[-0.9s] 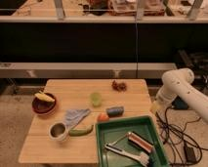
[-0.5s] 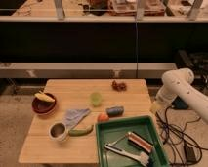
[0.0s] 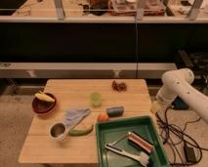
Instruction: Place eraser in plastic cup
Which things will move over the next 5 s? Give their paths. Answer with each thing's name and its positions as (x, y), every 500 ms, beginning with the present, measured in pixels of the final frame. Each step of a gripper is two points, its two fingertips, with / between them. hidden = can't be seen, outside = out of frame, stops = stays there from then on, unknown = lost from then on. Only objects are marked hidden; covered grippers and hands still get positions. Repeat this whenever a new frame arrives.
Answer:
robot's right gripper: (165, 104)/(153, 113) (165, 104)/(153, 113) (165, 104)/(153, 113) (165, 106)/(154, 115) (164, 117)/(154, 130) (156, 132)/(149, 151) (154, 136)/(147, 157) (148, 135)/(142, 156) (143, 134)/(137, 153) (147, 130)/(141, 148) (145, 133)/(139, 149)

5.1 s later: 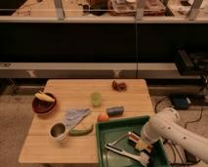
striped whiteboard eraser: (140, 143) (140, 142) (140, 134) (132, 116) (114, 98) (105, 91) (103, 90) (99, 89) (97, 90) stops
robot's right gripper: (144, 135)/(139, 148) (142, 140)/(141, 142) (142, 136)/(141, 137) (134, 118)/(133, 120) (115, 99)/(115, 100) (105, 93)/(105, 94) (104, 92)/(104, 94) (99, 91)/(99, 92) (97, 91)/(97, 93) (97, 92)/(97, 93) (97, 89)/(95, 98)

